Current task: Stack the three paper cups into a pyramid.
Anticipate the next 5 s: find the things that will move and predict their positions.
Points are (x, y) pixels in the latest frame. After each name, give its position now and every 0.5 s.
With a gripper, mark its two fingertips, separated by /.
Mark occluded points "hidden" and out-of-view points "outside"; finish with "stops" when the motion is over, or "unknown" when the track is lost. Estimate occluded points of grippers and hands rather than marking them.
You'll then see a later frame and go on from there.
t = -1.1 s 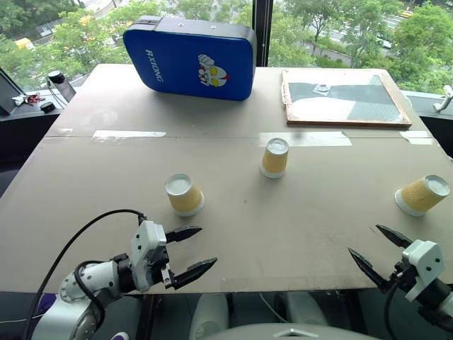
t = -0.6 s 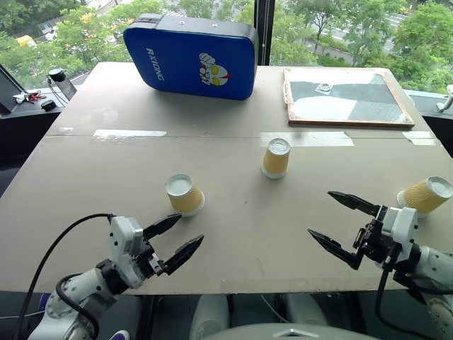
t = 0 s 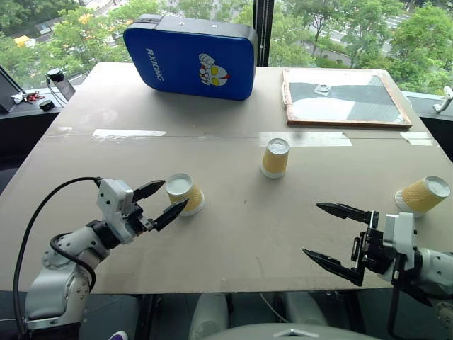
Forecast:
yellow paper cup: (185, 195) (189, 196) (204, 189) (218, 181) (224, 178) stops
yellow paper cup: (275, 158) (275, 158) (275, 158) (275, 158) (275, 158) (275, 158) (272, 162) (264, 174) (256, 186) stops
left gripper: (166, 181)/(189, 199) (178, 178)/(199, 193) (192, 170)/(212, 187) (206, 162)/(223, 181) (198, 175)/(211, 199) (185, 186)/(198, 212) (172, 193)/(186, 217) (165, 197)/(180, 221) (163, 198)/(177, 223) (161, 203)/(174, 231) (174, 201)/(182, 234)
right gripper: (316, 204)/(302, 249) (320, 208)/(303, 251) (329, 202)/(308, 241) (340, 195)/(313, 229) (341, 175)/(311, 198) (299, 150)/(278, 169) (280, 144)/(264, 160) (271, 155)/(257, 173) (262, 168)/(248, 187) (260, 168)/(243, 191) (360, 136)/(328, 155)

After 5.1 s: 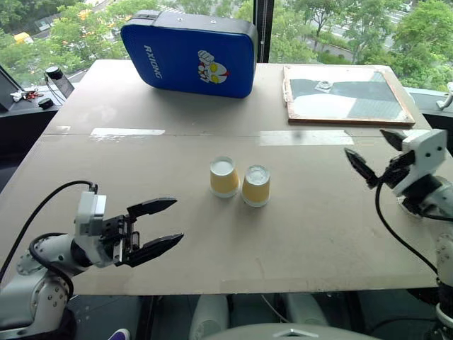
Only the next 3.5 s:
yellow paper cup: (423, 195) (423, 195) (421, 195) (378, 172) (289, 144) (239, 155) (236, 158) (236, 159)
left gripper: (177, 200)/(184, 234) (205, 198)/(205, 240) (221, 195)/(219, 242) (198, 193)/(203, 231) (153, 191)/(165, 217) (136, 194)/(145, 221) (135, 194)/(144, 221) (140, 197)/(148, 223)
right gripper: (380, 130)/(345, 148) (430, 159)/(397, 166) (439, 177)/(414, 178) (393, 151)/(373, 159) (298, 117)/(281, 137) (239, 126)/(226, 152) (244, 120)/(229, 154) (277, 127)/(260, 165)

